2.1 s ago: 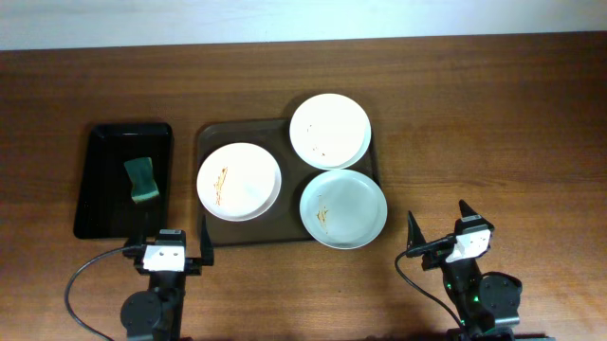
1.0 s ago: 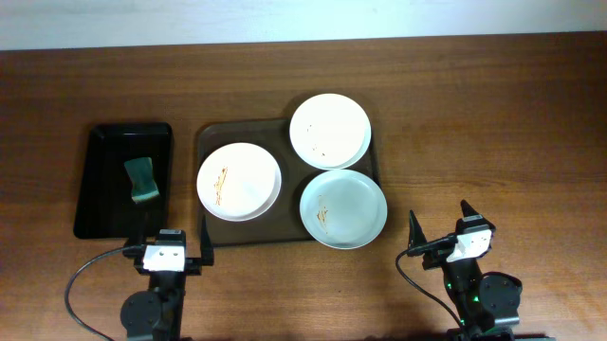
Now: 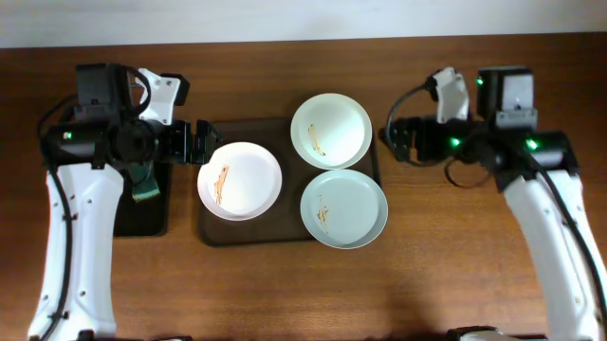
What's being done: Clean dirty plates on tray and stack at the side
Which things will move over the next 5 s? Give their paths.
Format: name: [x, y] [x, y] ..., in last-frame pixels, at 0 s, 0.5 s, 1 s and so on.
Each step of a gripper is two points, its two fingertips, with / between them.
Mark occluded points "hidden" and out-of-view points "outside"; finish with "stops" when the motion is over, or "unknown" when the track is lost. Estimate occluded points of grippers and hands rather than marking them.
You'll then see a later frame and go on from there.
green and yellow sponge: [141, 179] [141, 179] [141, 179] [142, 173] [142, 164] [142, 156] [211, 168] [226, 192] [224, 195] [220, 191] [222, 188]
robot's left gripper: [173, 132]/[218, 138] [90, 161]/[140, 143] [113, 166]/[148, 154] [141, 178]/[150, 175] [141, 183]/[149, 180] [144, 154]/[144, 154] [227, 172]/[227, 172] [223, 165]/[223, 165] [235, 182]/[235, 182] stops
robot's right gripper: [380, 133]/[418, 127] [271, 170]/[289, 170] [279, 180]/[279, 180] stops

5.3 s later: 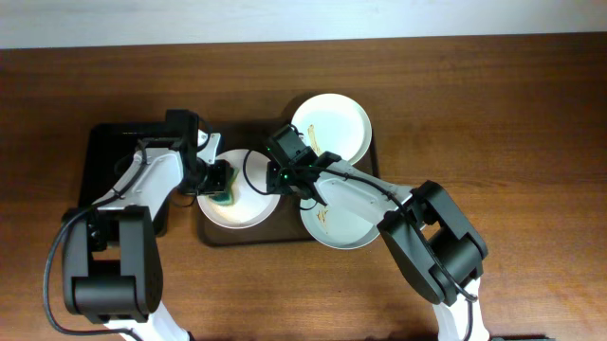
green and yellow sponge: [223, 187] [218, 171] [213, 156] [209, 141] [209, 141] [209, 141] [209, 141] [209, 141] [209, 140] [209, 140] [213, 147]
pale pink plate: [239, 189] [255, 168] [271, 148] [287, 128] [303, 148] [429, 130] [445, 159] stops
pale blue plate: [343, 208] [343, 209] [342, 209] [341, 209] [341, 209] [341, 209] [341, 209] [338, 213] [311, 221] [256, 193] [257, 187]
robot's left gripper: [223, 187]/[223, 187] [217, 140]/[217, 140] [208, 140]/[208, 140] stops
robot's right gripper: [277, 180]/[278, 180] [289, 178]/[289, 178] [327, 157]/[327, 157] [319, 142]/[319, 142] [301, 166]/[301, 166] [478, 161]/[478, 161] [466, 177]/[497, 196] [375, 216]/[390, 219] [350, 224]/[350, 224] [289, 196]/[301, 198] [296, 191]/[296, 191]

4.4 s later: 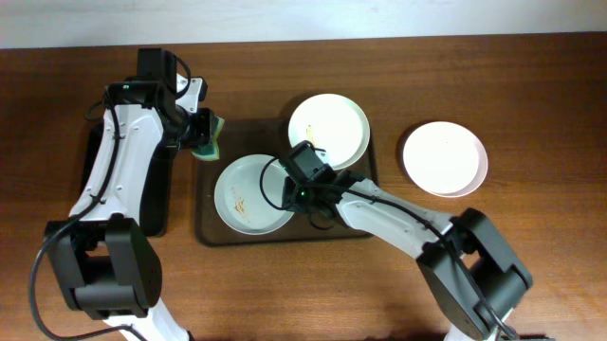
green and yellow sponge: [209, 139] [212, 145] [217, 154] [224, 163] [231, 173] [236, 171] [250, 188] [233, 182] [221, 180] [220, 182] [225, 184]
pale blue plate: [256, 194] [257, 188] [256, 188] [255, 191] [254, 195] [255, 188] [256, 186] [253, 184] [246, 182] stops
robot's left gripper: [207, 138]/[207, 138] [207, 138]/[207, 138] [253, 190]/[253, 190] [240, 166]/[240, 166] [247, 157]/[247, 157] [227, 164]/[227, 164] [266, 195]/[266, 195] [243, 185]/[243, 185] [213, 176]/[213, 176] [216, 179]/[216, 179] [222, 162]/[222, 162]
robot's right gripper: [289, 196]/[301, 198] [295, 188]/[296, 188] [297, 190]/[298, 190] [298, 188]/[298, 188] [299, 188]/[299, 188] [296, 190]/[296, 190] [297, 190]/[297, 190] [297, 189]/[297, 189] [284, 180]/[298, 183] [279, 181]/[280, 182] [287, 188]/[287, 188]

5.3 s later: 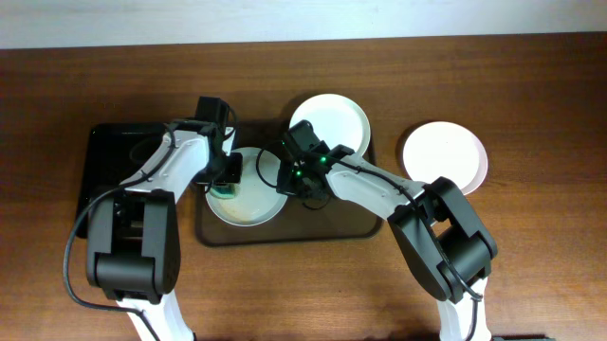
green and yellow sponge: [223, 183] [237, 173] [220, 148] [222, 148] stops
pale blue plate: [247, 187] [267, 185] [305, 185] [287, 188] [322, 179] [470, 144] [447, 156] stops
cream white plate: [329, 132] [329, 132] [329, 132] [329, 132] [329, 132] [329, 132] [329, 132] [329, 132] [300, 184] [294, 191] [290, 194]
robot's left gripper: [227, 183]/[227, 183] [227, 141]/[227, 141] [218, 146]/[218, 146] [224, 147]/[224, 147] stops
robot's right gripper: [287, 187]/[287, 187] [303, 190]/[303, 191] [343, 168]/[343, 168] [324, 144]/[324, 144] [297, 193]/[297, 193] [529, 154]/[529, 154] [459, 167]/[481, 180] [355, 153]/[365, 156] [333, 188]/[347, 190] [303, 177]/[315, 160] [320, 174]/[320, 174]

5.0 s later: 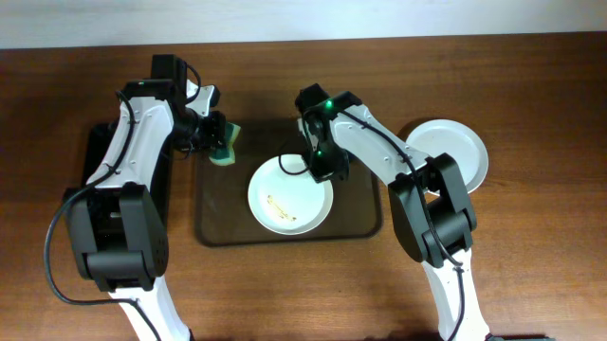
green and yellow sponge: [224, 145] [233, 145] [252, 144] [260, 168] [240, 154] [246, 151] [253, 151] [260, 151] [261, 151] [251, 152] [244, 162]
cream white plate: [290, 194] [270, 157] [268, 157] [265, 163] [261, 158] [260, 158] [260, 158] [260, 158] [259, 159] [259, 160] [257, 169]
robot's left gripper: [224, 144]/[224, 144] [249, 160]/[249, 160] [250, 138]/[250, 138] [265, 161]/[265, 161] [269, 165]/[269, 165] [235, 177]/[235, 177] [260, 146]/[260, 146] [256, 192]/[256, 192] [229, 160]/[229, 160] [260, 177]/[260, 177] [231, 172]/[231, 172]
robot's right gripper: [324, 177]/[324, 176] [307, 167]/[307, 167] [306, 166]/[306, 166] [305, 167]/[305, 167] [297, 169]/[297, 169] [293, 174]/[293, 174] stops

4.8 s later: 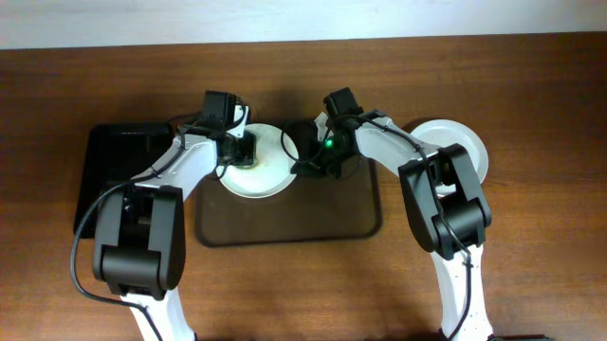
green and yellow sponge: [245, 152] [242, 176] [252, 191] [245, 164] [233, 146] [231, 146] [230, 147] [230, 148] [230, 149] [159, 164] [145, 186]
cream white plate: [258, 161] [256, 180] [267, 192] [280, 194] [279, 193] [330, 169] [342, 136] [394, 135] [442, 153] stops
robot's left gripper: [246, 152]/[246, 152] [239, 187]/[239, 187] [247, 193]/[247, 193] [254, 148]/[254, 148] [232, 145]/[232, 145] [230, 145]/[231, 145] [229, 145]/[230, 145] [229, 146]/[230, 146] [229, 148]/[230, 148] [147, 160]/[147, 160] [114, 172]/[158, 154]
robot's right gripper: [293, 173]/[294, 173] [294, 183]/[295, 183] [300, 204]/[300, 205] [330, 173]/[345, 174] [315, 197]/[324, 198] [383, 156]/[383, 156] [366, 135]/[367, 135] [419, 134]/[420, 134] [481, 167]/[487, 171] [444, 143]/[474, 158] [450, 138]/[476, 148]

